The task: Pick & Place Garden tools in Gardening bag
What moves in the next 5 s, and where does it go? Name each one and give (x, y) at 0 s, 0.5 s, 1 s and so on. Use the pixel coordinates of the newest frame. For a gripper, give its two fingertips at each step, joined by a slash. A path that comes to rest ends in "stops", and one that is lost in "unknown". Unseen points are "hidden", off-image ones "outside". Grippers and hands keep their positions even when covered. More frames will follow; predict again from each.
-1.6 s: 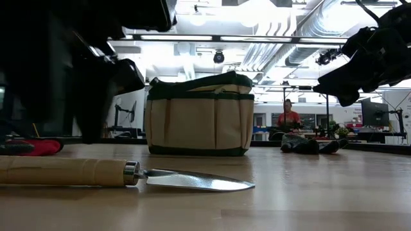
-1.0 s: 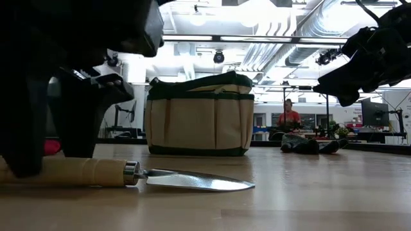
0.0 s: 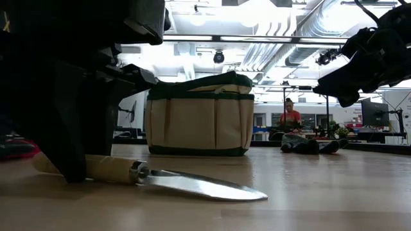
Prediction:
wooden-handled garden trowel: (146, 176) (157, 118) (168, 60) (186, 44) (200, 57) (203, 70) hidden hidden hidden hidden hidden
robot's left gripper: (120, 168)/(107, 174) (142, 143)/(136, 146) (159, 59)/(156, 59) (178, 42)/(179, 43) (187, 60)/(188, 61) (190, 70)/(190, 71) (183, 82)/(182, 83) (183, 85)/(182, 86) (187, 99)/(186, 99) (190, 107)/(189, 108) (192, 105)/(192, 108)

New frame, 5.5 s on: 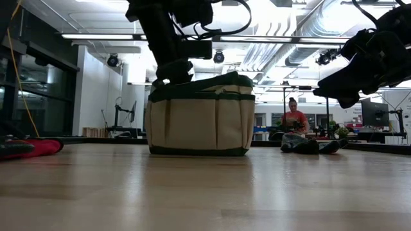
red and black glove: (26, 148) (26, 148) (26, 148) (26, 148) (26, 148) (26, 148) (24, 148) (21, 148) (18, 149) (21, 153) (30, 156)
robot's left gripper: (191, 106)/(192, 108) (191, 93)/(192, 94) (184, 68)/(184, 67) (136, 55)/(131, 54) (74, 61)/(61, 62) (42, 91)/(8, 99) (11, 135)/outside outside outside outside (24, 179)/(22, 179)

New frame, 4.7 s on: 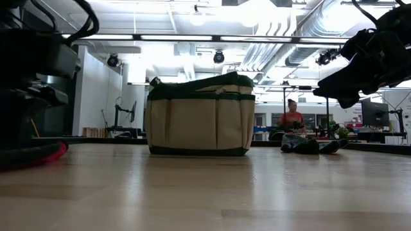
red and black glove: (22, 155) (35, 156) (83, 112) (176, 41) (205, 8) (212, 24) (220, 60) (214, 73) (207, 80) (202, 71) (199, 58)
robot's left gripper: (6, 180)/outside (39, 171)/(38, 171) (119, 79)/(119, 79) (167, 2)/(168, 2) outside (194, 8)/(195, 7) (206, 47)/(206, 46) (205, 64)/(206, 64) (195, 70)/(196, 70) (191, 54)/(192, 54) (187, 39)/(187, 39)

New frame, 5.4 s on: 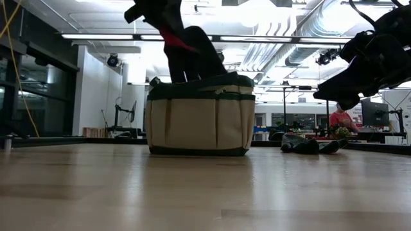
red and black glove: (194, 58) (193, 67) (203, 89) (205, 106) (204, 114) (215, 108) (211, 107) (211, 112) (207, 118) stops
beige and green gardening bag: (200, 116) (200, 116) (201, 118) (202, 118) (202, 119) (212, 119) stops
robot's left gripper: (183, 44)/(183, 43) (186, 54)/(186, 54) (200, 82)/(200, 81) (202, 107)/(203, 107) (201, 113)/(202, 113) (212, 100)/(212, 100) (201, 98)/(202, 98) (200, 106)/(200, 106) (197, 123)/(197, 123) (198, 126)/(199, 126) (197, 126)/(203, 126)

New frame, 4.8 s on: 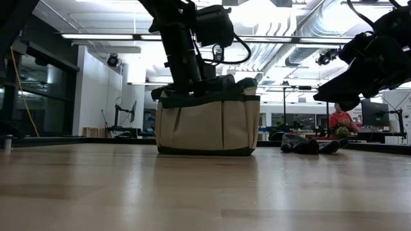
red and black glove: (206, 120) (209, 119) (207, 112) (208, 108) (209, 107) (211, 105) (216, 102) (219, 100) (215, 103) (211, 106) (207, 109)
beige and green gardening bag: (207, 119) (211, 119) (207, 116) (208, 113) (209, 112) (210, 110) (215, 107) (218, 105) (214, 108) (211, 112) (208, 115)
robot's left gripper: (196, 127)/(201, 126) (198, 121)/(211, 120) (198, 103)/(214, 100) (203, 97)/(220, 92) (203, 97)/(223, 90) (205, 91)/(224, 83) (201, 92)/(221, 84) (214, 82)/(234, 70) (212, 82)/(230, 72) (216, 80)/(221, 78) (215, 81)/(221, 78)

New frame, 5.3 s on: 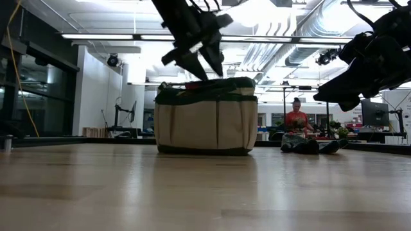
robot's left gripper: (206, 80)/(219, 75) (203, 60)/(212, 54) (212, 67)/(213, 67) (211, 94)/(211, 94) (205, 92)/(205, 92) (208, 63)/(208, 63) (193, 53)/(193, 53) (171, 43)/(171, 43) (147, 38)/(147, 38) (118, 44)/(118, 44) (105, 42)/(105, 42)

